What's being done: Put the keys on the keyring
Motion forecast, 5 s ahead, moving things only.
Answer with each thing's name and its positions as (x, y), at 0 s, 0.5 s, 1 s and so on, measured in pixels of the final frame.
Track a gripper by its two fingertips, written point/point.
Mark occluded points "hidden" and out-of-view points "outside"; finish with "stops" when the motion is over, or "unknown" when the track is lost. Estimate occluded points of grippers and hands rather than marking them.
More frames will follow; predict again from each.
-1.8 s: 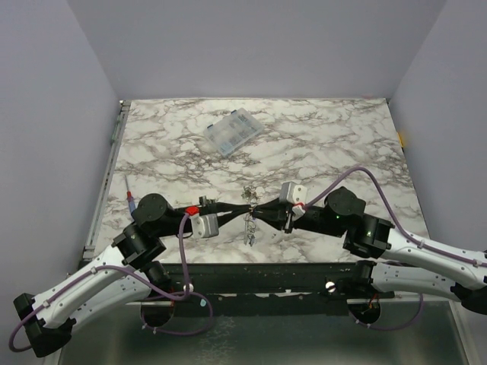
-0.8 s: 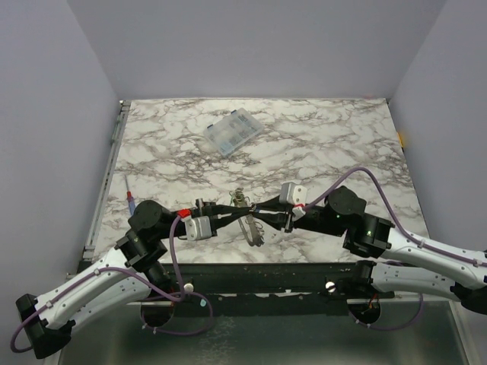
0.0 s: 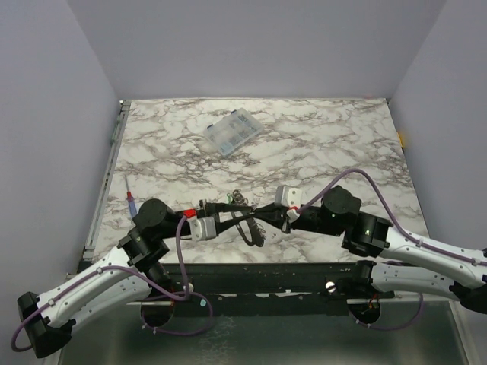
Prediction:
robot's right gripper: (250, 212)/(250, 212) (250, 215)/(250, 215) (253, 213)/(253, 213) (253, 213)/(253, 213) (255, 212)/(255, 212) (255, 209)/(256, 206) (251, 210)/(253, 205) (253, 214)/(255, 206) (253, 217)/(254, 209) (262, 216)/(265, 205) (258, 215)/(259, 207)

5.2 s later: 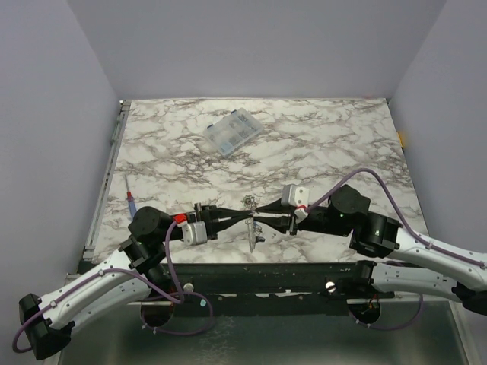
robot's right gripper: (253, 218)/(255, 210) (248, 219)/(249, 212) (248, 222)/(249, 217) (255, 228)/(256, 214) (257, 221)/(258, 212) (253, 220)/(253, 214) (251, 222)/(252, 210) (253, 227)/(255, 214) (249, 225)/(251, 212) (249, 226)/(250, 216) (250, 220)/(250, 220)

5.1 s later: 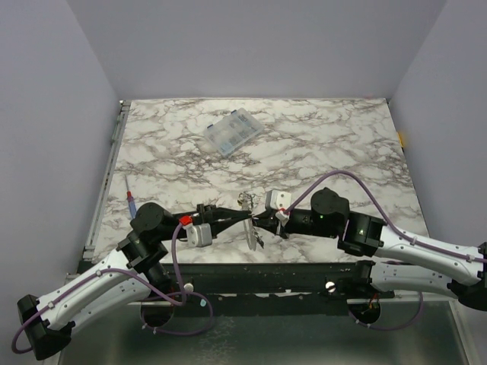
metal keyring holder with tagged keys: (249, 221) (250, 220) (250, 220) (252, 221) (252, 219) (253, 218) (252, 217) (254, 216) (252, 212) (229, 203) (215, 203)
robot's left gripper: (251, 213)/(251, 213) (251, 214)/(251, 214) (252, 212)/(252, 212) (252, 210)/(252, 211) (251, 208)/(251, 208) (252, 209)/(252, 209) (251, 207)/(251, 207) (247, 201)/(249, 206) (223, 185)/(237, 210) (185, 171)/(210, 187) (158, 172)/(186, 180)
robot's right gripper: (250, 221)/(250, 220) (261, 209)/(261, 209) (256, 208)/(256, 208) (257, 205)/(257, 204) (258, 206)/(258, 205) (255, 205)/(255, 204) (255, 201)/(255, 200) (255, 199)/(255, 198) (253, 196)/(253, 195) (230, 191)/(230, 190) (214, 182)/(214, 182)

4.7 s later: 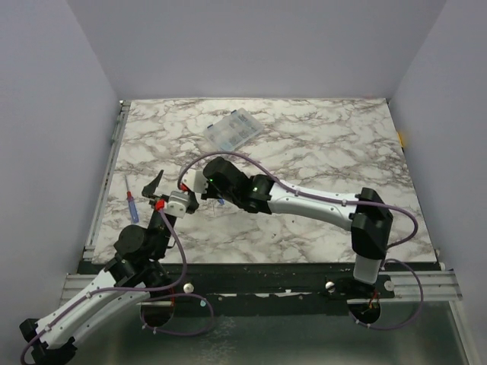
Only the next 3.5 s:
metal keyring holder with tagged keys: (215, 198) (215, 207) (221, 208) (245, 202) stops
robot's left gripper: (164, 170)/(193, 180) (170, 177)/(195, 188) (167, 173)/(193, 183) (156, 164)/(185, 171) (157, 164)/(186, 171) (159, 164)/(187, 171) (169, 163)/(199, 171) (188, 155)/(218, 162)
robot's right gripper: (215, 180)/(216, 179) (223, 193)/(223, 193) (251, 198)/(251, 198) (265, 202)/(266, 199) (269, 205)/(274, 192) (282, 200)/(291, 187) (284, 172)/(308, 160) (296, 144)/(326, 141)

